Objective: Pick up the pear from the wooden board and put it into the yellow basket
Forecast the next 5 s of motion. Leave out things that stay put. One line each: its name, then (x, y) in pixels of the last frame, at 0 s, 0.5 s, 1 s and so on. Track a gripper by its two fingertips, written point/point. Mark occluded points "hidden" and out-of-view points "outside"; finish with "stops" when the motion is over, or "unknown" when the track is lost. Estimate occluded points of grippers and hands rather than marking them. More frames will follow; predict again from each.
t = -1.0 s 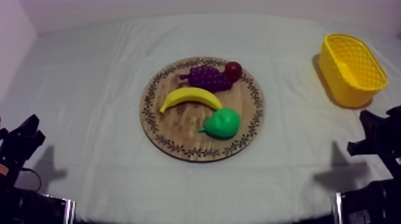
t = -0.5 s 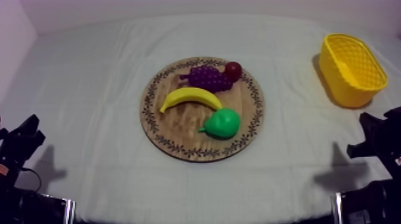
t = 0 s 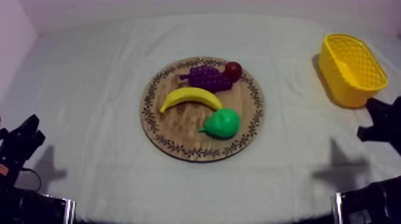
green toy pear: (222, 123) (222, 123) (222, 123) (222, 123) (222, 123) (222, 123) (221, 125) (252, 100) (304, 58) (357, 15) (352, 35)
robot's right gripper: (369, 104)/(370, 104) (366, 37)/(369, 36) (312, 47)/(314, 44) (283, 94)/(291, 67) (260, 113)/(268, 72) (234, 120)/(241, 84) (229, 136)/(235, 102) (231, 125)/(236, 101) (268, 56)/(279, 38) (349, 23)/(367, 20) (362, 48)/(385, 46)

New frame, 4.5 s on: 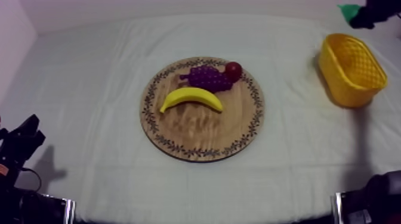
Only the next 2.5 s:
green toy pear: (357, 15) (352, 35) (346, 56) (354, 73) (358, 80) (357, 80)
robot's right gripper: (349, 23)/(367, 20) (362, 48)/(385, 46) (364, 48)/(391, 48) (358, 51)/(365, 50) (351, 102)/(352, 102) (353, 118)/(353, 117)

